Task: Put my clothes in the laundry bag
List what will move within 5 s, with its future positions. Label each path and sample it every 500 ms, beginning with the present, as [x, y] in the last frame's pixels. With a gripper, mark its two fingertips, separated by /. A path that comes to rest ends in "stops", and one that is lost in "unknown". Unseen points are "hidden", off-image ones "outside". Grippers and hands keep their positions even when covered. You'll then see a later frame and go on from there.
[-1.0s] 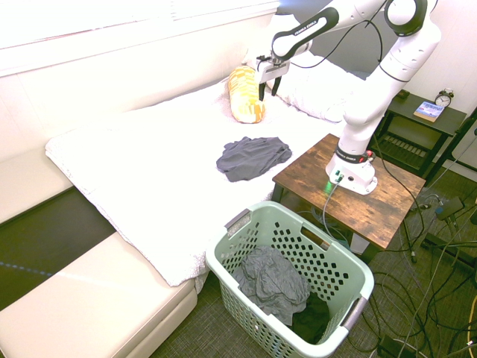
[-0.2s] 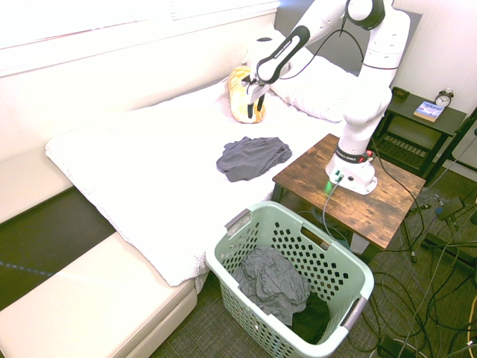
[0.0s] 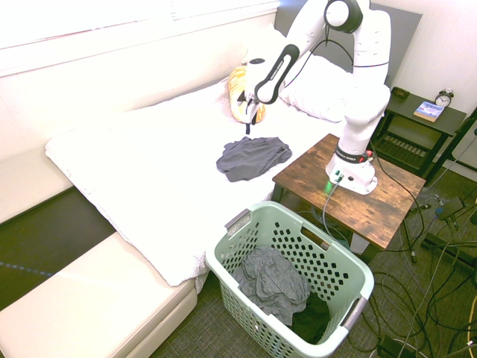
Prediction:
dark gray garment: [253, 157] [253, 157] [253, 158] [253, 158] [253, 158] [253, 158] [252, 154] [242, 149] [243, 156] [269, 186] [282, 225]
robot gripper: [247, 133]/[253, 125] [248, 153]/[249, 144] [249, 159]/[249, 150] [251, 159]/[250, 152] [251, 158]/[250, 155] [250, 158]/[249, 155] [246, 140]/[247, 138] [239, 127]/[240, 125] [246, 135]/[247, 133] [280, 164]/[281, 161] [299, 191]/[298, 183]

